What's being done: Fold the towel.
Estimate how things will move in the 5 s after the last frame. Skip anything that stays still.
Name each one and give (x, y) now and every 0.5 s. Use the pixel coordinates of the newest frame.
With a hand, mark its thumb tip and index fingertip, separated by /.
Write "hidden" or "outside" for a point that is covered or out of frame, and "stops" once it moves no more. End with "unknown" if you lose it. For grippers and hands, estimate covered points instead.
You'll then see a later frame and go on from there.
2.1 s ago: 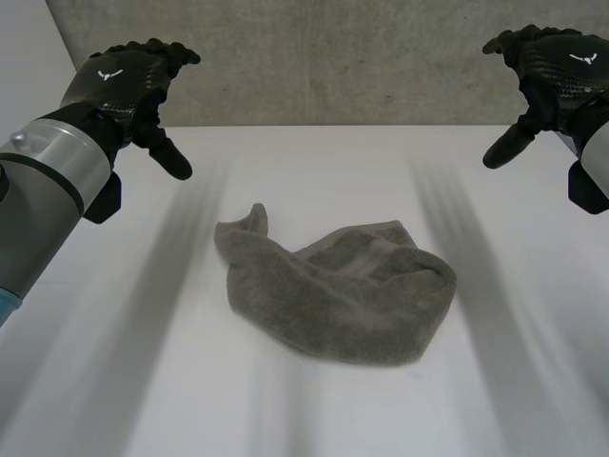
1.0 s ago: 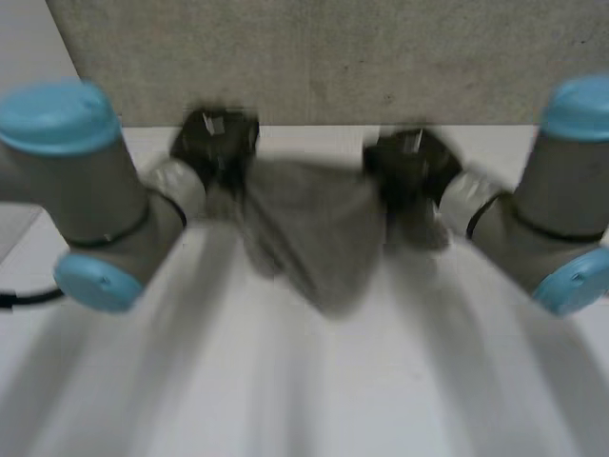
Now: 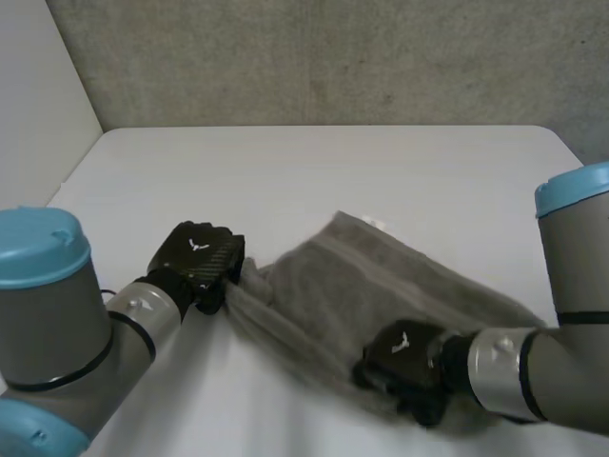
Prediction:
grey towel: (377, 322) (360, 337) (350, 347) (325, 253) (273, 97) (274, 223) (290, 237) (295, 243) (297, 246) (299, 238) (307, 237)
left robot hand: (217, 304)/(235, 278) (178, 294)/(207, 228) (167, 303)/(201, 227) (187, 324)/(216, 270) outside (179, 273)/(193, 246) (181, 294)/(200, 262) (180, 294)/(198, 261) (179, 297)/(198, 264) (177, 282)/(195, 249) (171, 225)/(187, 197)
right robot hand: (407, 409)/(360, 380) (369, 332)/(327, 288) (332, 293)/(297, 248) (311, 304)/(283, 272) outside (394, 267)/(367, 236) (434, 301)/(409, 265) (444, 308)/(425, 271) (462, 297)/(443, 273) (465, 267)/(447, 237) (479, 183)/(461, 162)

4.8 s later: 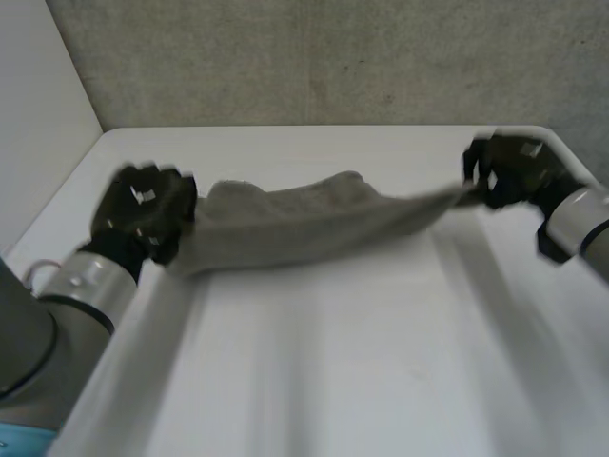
grey towel: (301, 223) (316, 257) (314, 260) (303, 240) (295, 229) (305, 252) (310, 266) (310, 264) (280, 259) (272, 270) (272, 270)
left robot hand: (171, 254)/(189, 223) (170, 181)/(185, 158) (169, 187)/(182, 165) (168, 246)/(180, 222) (172, 293)/(186, 262) (196, 295)/(220, 235) (231, 294)/(261, 234) (226, 283)/(243, 241) (99, 253)/(99, 194) (78, 264)/(80, 198) (106, 350)/(138, 285)
right robot hand: (485, 200)/(468, 179) (470, 158)/(451, 138) (459, 174)/(440, 153) (451, 228)/(433, 207) (447, 278)/(429, 256) (463, 309)/(441, 284) (471, 330)/(447, 302) (471, 334)/(446, 306) stops

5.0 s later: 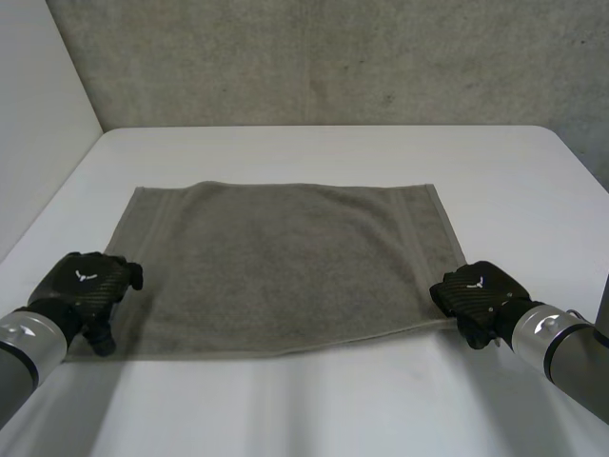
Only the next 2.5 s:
left robot hand: (106, 350)/(138, 285) (99, 374)/(132, 309) (107, 365)/(138, 312) (112, 353)/(139, 310) (115, 341)/(138, 304) (118, 328)/(136, 299)

